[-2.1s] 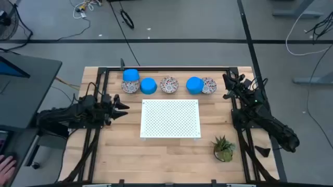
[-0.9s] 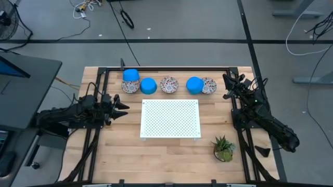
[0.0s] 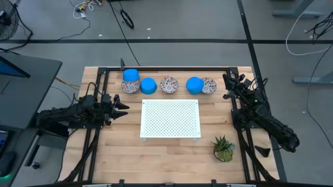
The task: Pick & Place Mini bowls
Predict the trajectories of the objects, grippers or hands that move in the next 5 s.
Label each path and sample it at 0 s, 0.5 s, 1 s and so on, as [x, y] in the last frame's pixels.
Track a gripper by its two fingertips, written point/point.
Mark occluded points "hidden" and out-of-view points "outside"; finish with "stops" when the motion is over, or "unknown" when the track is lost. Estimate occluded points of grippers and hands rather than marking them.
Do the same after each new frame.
robot's right gripper: [222, 74]/[223, 74] [222, 74]/[223, 74] [223, 74]/[223, 74] [224, 74]/[224, 74] [228, 66]/[231, 63] [226, 59]/[230, 56] [220, 62]/[224, 62] [213, 68]/[217, 69] [211, 73]/[218, 75] [205, 74]/[215, 76] [201, 75]/[211, 77]

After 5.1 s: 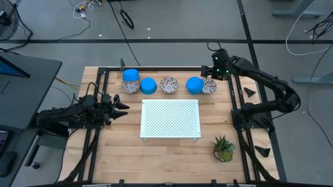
blue mini bowl: [195, 85] [195, 85] [195, 85] [194, 85] [193, 85] [193, 85] [193, 83] [192, 78] [191, 73] [192, 69] [191, 68]
robot's right gripper: [201, 75]/[211, 77] [198, 81]/[207, 84] [197, 81]/[206, 84] [195, 81]/[203, 84] [195, 81]/[201, 84] [195, 81]/[201, 84] [195, 79]/[200, 81] [197, 76]/[200, 77] [198, 73]/[199, 70] [201, 73]/[200, 66] [203, 69]/[204, 58]

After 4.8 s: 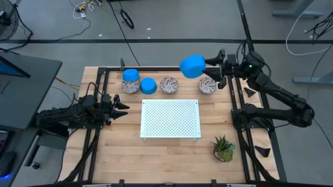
blue mini bowl: [193, 66] [189, 69] [186, 72] [182, 76] [177, 86] [172, 99] [172, 99] [172, 100] [169, 90] [164, 86] [159, 93]
robot's left gripper: [130, 108]/[128, 113] [130, 107]/[128, 112] [127, 99]/[125, 102] [125, 92]/[123, 96] [135, 87]/[133, 94] [153, 92]/[150, 100] [165, 100]/[161, 108] [163, 108]/[163, 109] [164, 100]/[164, 100] [163, 98]/[163, 98] [159, 104]/[159, 104]
robot's right gripper: [202, 70]/[202, 61] [200, 71]/[202, 59] [194, 77]/[197, 66] [192, 80]/[194, 67] [185, 91]/[185, 79] [183, 100]/[181, 87] [183, 101]/[180, 88] [182, 101]/[180, 88] [192, 95]/[189, 78] [197, 87]/[197, 71] [196, 83]/[196, 69]

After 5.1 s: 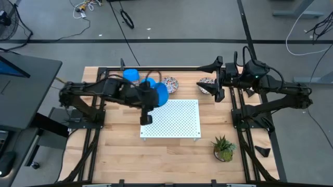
blue mini bowl: [158, 95] [156, 101] [157, 108] [158, 112] [160, 114] stops
robot's left gripper: [159, 106]/[159, 106] [158, 112]/[158, 113] [159, 118]/[159, 118] [161, 121]/[161, 121] [163, 124]/[163, 125] [162, 122]/[164, 126] [163, 121]/[165, 127] [159, 105]/[161, 112] [141, 93]/[143, 100] [126, 87]/[127, 94] [127, 83]/[128, 93]
robot's right gripper: [197, 83]/[197, 69] [201, 83]/[202, 68] [201, 84]/[202, 69] [201, 85]/[202, 70] [201, 85]/[201, 70] [201, 85]/[201, 70] [201, 85]/[201, 70] [201, 85]/[201, 70] [197, 87]/[197, 72] [189, 89]/[190, 75] [188, 88]/[189, 73]

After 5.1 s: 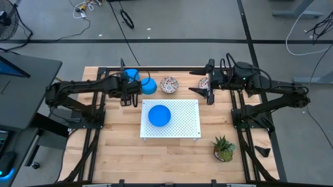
robot's left gripper: [127, 82]/[128, 92] [130, 76]/[131, 85] [129, 74]/[130, 83] [130, 74]/[131, 83] [132, 72]/[133, 81] [129, 70]/[130, 79] [130, 72]/[131, 79] [129, 71]/[130, 78] [132, 68]/[134, 75] [137, 66]/[140, 74] [142, 71]/[147, 77]
robot's right gripper: [188, 88]/[189, 73] [188, 87]/[189, 72] [188, 87]/[189, 72] [183, 89]/[184, 74] [179, 90]/[180, 75] stops

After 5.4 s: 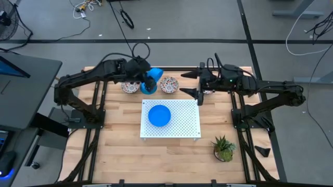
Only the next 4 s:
blue mini bowl: [152, 76] [159, 85] [166, 93] [170, 100] [170, 100] [172, 101] [181, 102] [185, 110] [185, 124]
robot's left gripper: [148, 74]/[154, 79] [153, 81]/[159, 83] [158, 90]/[163, 88] [162, 95]/[167, 92] [162, 95]/[167, 92] [162, 95]/[168, 93] [163, 91]/[164, 94] [167, 85]/[163, 95] [169, 92]/[162, 102]
robot's right gripper: [179, 88]/[181, 75] [182, 100]/[181, 86] [182, 111]/[178, 99] [177, 114]/[173, 105] [176, 113]/[174, 109] [177, 109]/[177, 109] [186, 112]/[186, 112] [192, 122]/[192, 122] [196, 137]/[196, 137]

